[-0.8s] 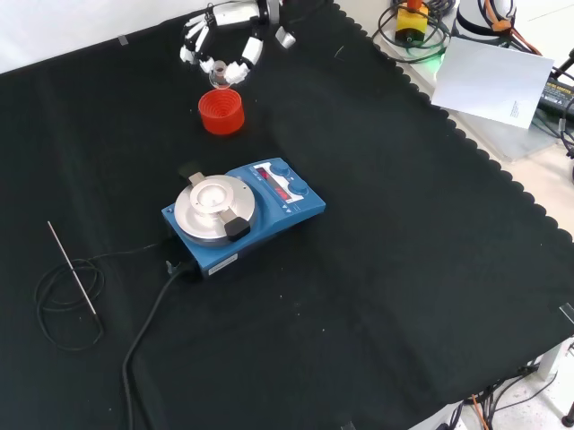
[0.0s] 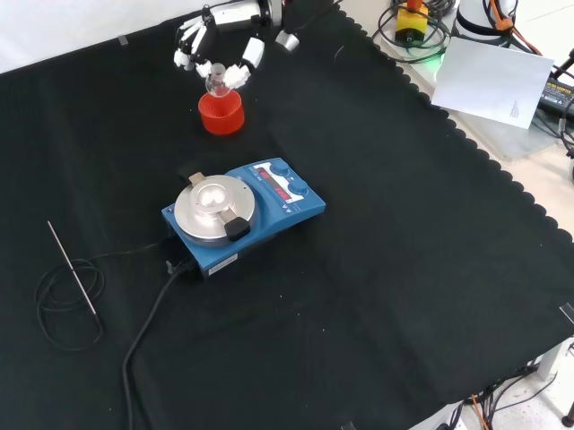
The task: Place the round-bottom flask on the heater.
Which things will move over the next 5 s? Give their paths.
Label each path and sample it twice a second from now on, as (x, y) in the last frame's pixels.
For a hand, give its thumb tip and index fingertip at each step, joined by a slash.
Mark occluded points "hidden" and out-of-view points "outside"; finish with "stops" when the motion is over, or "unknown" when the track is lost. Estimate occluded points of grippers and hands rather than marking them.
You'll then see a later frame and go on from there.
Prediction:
clear glass round-bottom flask: (218, 82) (210, 107) (204, 133) (205, 150) (208, 160) (209, 170) (210, 179) (212, 189) stops
five-fingered robot hand: (229, 82)/(206, 72) (221, 106)/(197, 98) (216, 131)/(190, 124) (216, 148)/(190, 142) (220, 158)/(194, 153) (221, 167)/(195, 163) (223, 176)/(197, 172) (224, 185)/(198, 182) (222, 185)/(196, 182) (220, 185)/(194, 183) (221, 179)/(184, 176)

